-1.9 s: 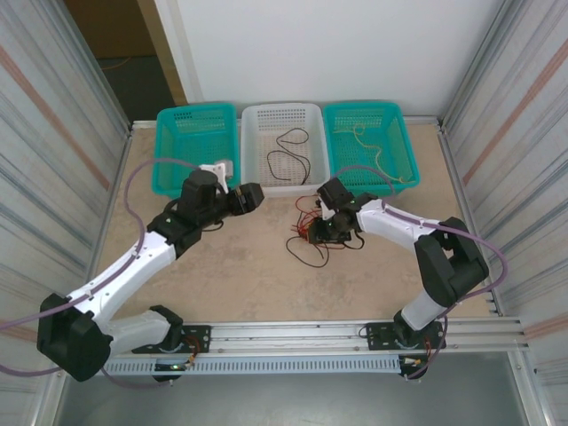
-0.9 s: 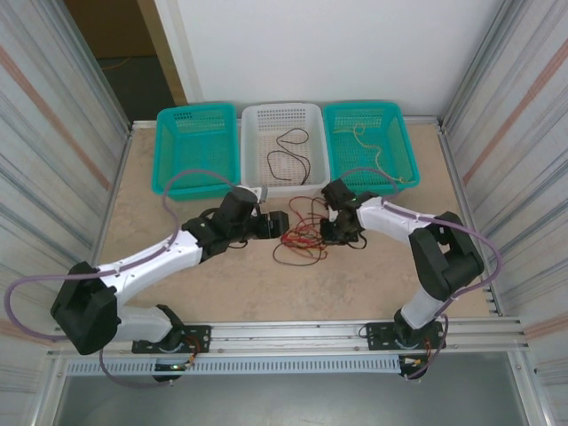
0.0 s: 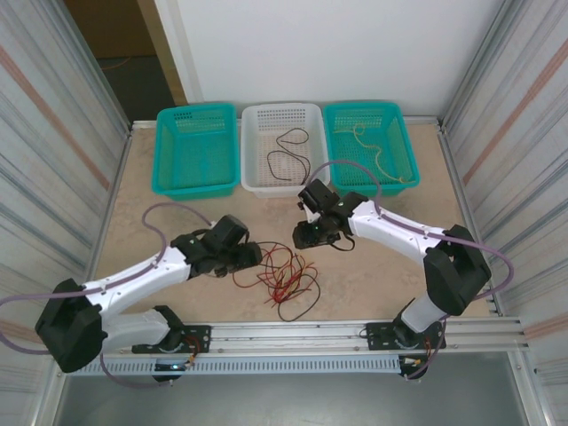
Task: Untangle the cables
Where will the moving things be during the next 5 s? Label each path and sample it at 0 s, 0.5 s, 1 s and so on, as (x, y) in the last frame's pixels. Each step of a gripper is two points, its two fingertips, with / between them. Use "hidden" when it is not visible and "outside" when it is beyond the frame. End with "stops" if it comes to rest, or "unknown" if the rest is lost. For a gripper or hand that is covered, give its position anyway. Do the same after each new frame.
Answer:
red cable: (264, 268) (264, 268) (264, 268) (267, 263) (272, 242) (259, 203) (220, 157) (205, 149) (204, 154) stops
robot's left gripper: (235, 264)/(257, 258) (231, 297)/(254, 287) (239, 289)/(254, 278) (241, 288)/(242, 287) (250, 232)/(250, 232) (242, 197)/(243, 197) (188, 134)/(189, 134) (175, 99)/(176, 99) (194, 136)/(211, 130) (214, 150)/(225, 146) (223, 157)/(233, 153)
robot's right gripper: (299, 243)/(312, 240) (292, 257)/(306, 254) (296, 253)/(305, 252) (297, 252)/(304, 252) (308, 238)/(320, 238) (276, 221)/(297, 215) (280, 243)/(296, 241) (289, 240)/(306, 237) (302, 230)/(318, 229) (313, 233)/(325, 233) (315, 232)/(326, 232)

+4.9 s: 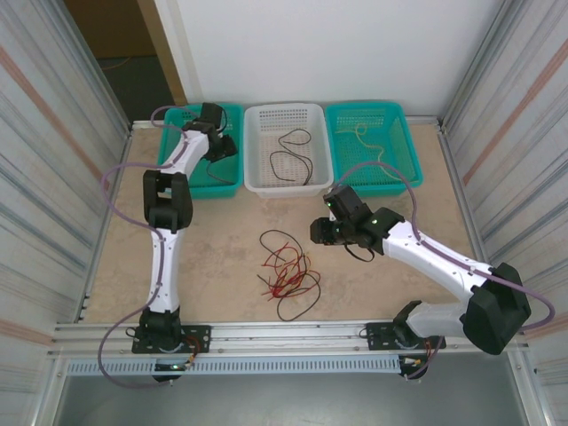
red cable: (287, 275) (287, 275) (287, 275) (287, 266) (287, 256) (280, 261) (271, 269) (265, 273) (268, 272) (278, 268) (281, 265)
red cable: (286, 279) (286, 279) (286, 279) (285, 268) (285, 257) (278, 262) (269, 271) (264, 276) (266, 276) (274, 274) (279, 273)
yellow cable: (291, 273) (291, 273) (291, 273) (294, 260) (297, 245) (288, 247) (276, 252) (269, 255) (276, 246) (295, 213) (295, 215)
black cable: (281, 257) (281, 257) (281, 257) (282, 252) (283, 246) (277, 246) (268, 247) (264, 248) (268, 247) (289, 248) (299, 250)
robot's left gripper: (222, 156)/(232, 153) (208, 153)/(224, 149) (237, 196)/(256, 197) (258, 235)/(275, 235) (281, 237)/(297, 235) (279, 238)/(290, 235) (258, 248)/(267, 242) (258, 246)/(267, 240) (256, 247)/(267, 239) (237, 244)/(249, 233) (249, 231)/(262, 221)
robot's right gripper: (315, 232)/(326, 232) (313, 232)/(329, 232) (302, 252)/(312, 250) (308, 253)/(312, 253) (304, 221)/(305, 221) (323, 203)/(323, 203) (350, 195)/(350, 195) (301, 240)/(320, 241) (303, 244)/(304, 244) (323, 197)/(324, 197) (320, 199)/(321, 199)

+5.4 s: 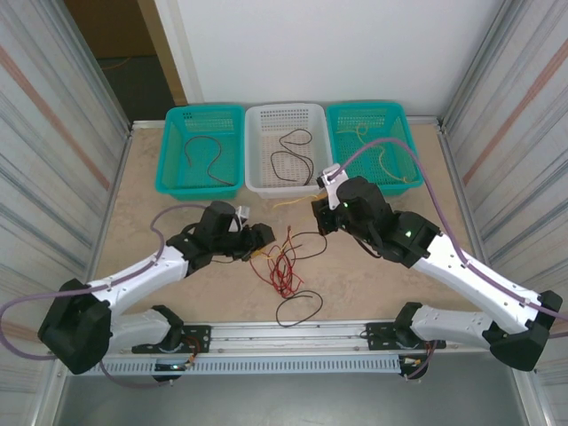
red cable: (282, 265) (278, 262) (276, 261) (279, 263) (280, 264) (280, 264) (273, 259) (265, 256) (265, 256) (266, 255) (268, 249)
yellow cable: (292, 220) (296, 218) (301, 212) (305, 199) (307, 190) (305, 187) (337, 170) (382, 141) (391, 123) (387, 135) (389, 153)
robot's left gripper: (266, 247)/(276, 239) (258, 237)/(258, 237) (215, 232)/(215, 230) (213, 238)/(227, 223) (268, 225)/(286, 220) (287, 224)/(291, 223) (254, 210)/(254, 209) (239, 223)/(240, 223) (240, 224)/(240, 224) (243, 225)/(243, 225) (255, 202)/(255, 202)
robot's right gripper: (315, 201)/(316, 200) (320, 197)/(321, 196) (343, 197)/(344, 197) (344, 174)/(345, 174) (329, 169)/(329, 169) (326, 170)/(327, 170) (367, 154)/(368, 155) (439, 109)/(439, 110) (453, 111)/(453, 112) (422, 128)/(431, 138) (406, 143)/(421, 154)

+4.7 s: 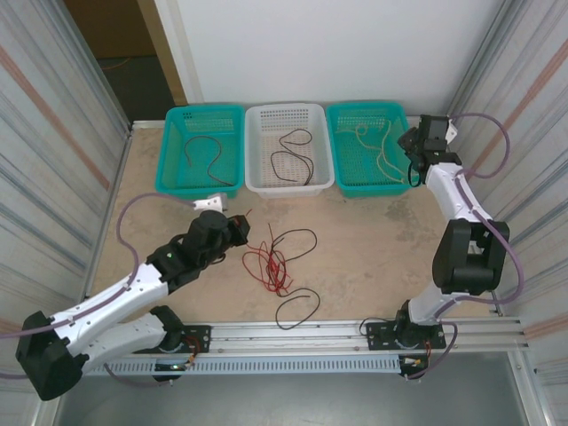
red cable: (266, 255) (269, 246) (276, 216) (262, 195) (262, 187) (273, 188) (283, 179) (282, 177) (238, 162) (191, 160) (177, 158)
robot's left gripper: (246, 220)/(247, 220) (262, 196)/(262, 196) (269, 165)/(269, 165) (252, 146)/(252, 146) (257, 149)/(258, 149) (251, 156)/(263, 150) (272, 198)/(288, 202) (285, 202)/(286, 202) (245, 154)/(245, 154) (195, 135)/(218, 134) (218, 174)/(237, 174)
robot's right gripper: (410, 139)/(422, 152) (403, 146)/(418, 156) (286, 195)/(301, 187) (268, 206)/(278, 197) (267, 200)/(281, 191) (273, 197)/(274, 197) (291, 175)/(291, 175) (286, 175)/(286, 175) (297, 181)/(309, 185) (289, 231)/(304, 230) (293, 276)/(309, 269)

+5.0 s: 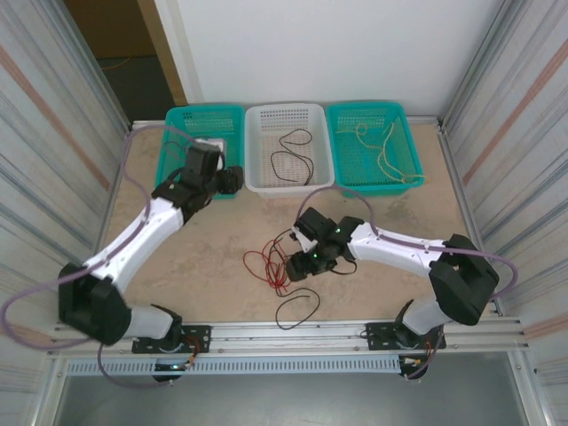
black cable: (296, 306) (296, 306) (304, 262) (313, 215) (311, 182) (303, 159) (297, 146) (293, 159) stops
robot's left gripper: (217, 173)/(237, 173) (258, 239)/(272, 239) (278, 246)/(286, 246) (281, 245)/(286, 245) (270, 242)/(281, 241) (257, 226)/(270, 227) (252, 230)/(268, 232) (244, 235)/(261, 236) (265, 236)/(280, 236) (263, 240)/(275, 238) (247, 237)/(258, 233)
robot's right gripper: (292, 275)/(309, 269) (301, 297)/(321, 290) (308, 287)/(308, 287) (320, 221)/(320, 221) (330, 180)/(330, 179) (320, 149)/(321, 149) (308, 130)/(320, 132) (323, 169)/(341, 172) (347, 217)/(369, 219) (306, 241)/(323, 240) (280, 240)/(290, 238)

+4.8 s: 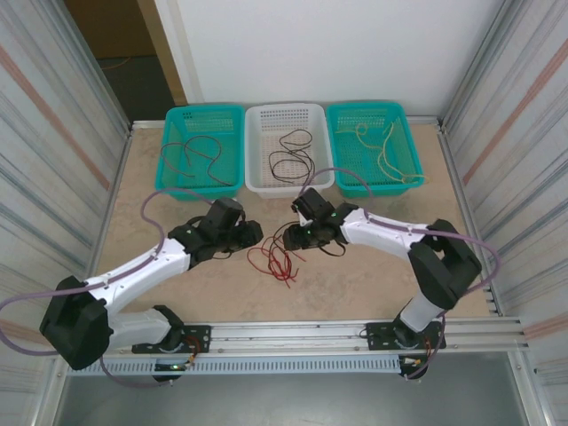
red cable: (278, 264) (276, 262) (269, 248) (272, 242) (269, 242) (272, 242) (277, 242) (276, 240) (268, 236) stops
robot's left gripper: (249, 237)/(260, 233) (245, 232)/(255, 228) (250, 228)/(263, 224) (249, 212)/(260, 212) (258, 215)/(264, 215) (275, 218)/(275, 218) (290, 227)/(290, 227) (270, 218)/(271, 218) (264, 211)/(265, 211) (266, 211)/(266, 211) (269, 215)/(269, 215)
robot's right gripper: (288, 243)/(302, 240) (279, 243)/(282, 242) (277, 226)/(278, 226) (282, 216)/(282, 216) (280, 217)/(280, 216) (296, 198)/(296, 198) (297, 193)/(297, 193) (290, 189)/(307, 184) (268, 199)/(282, 198) (260, 177)/(276, 182) (259, 177)/(275, 181)

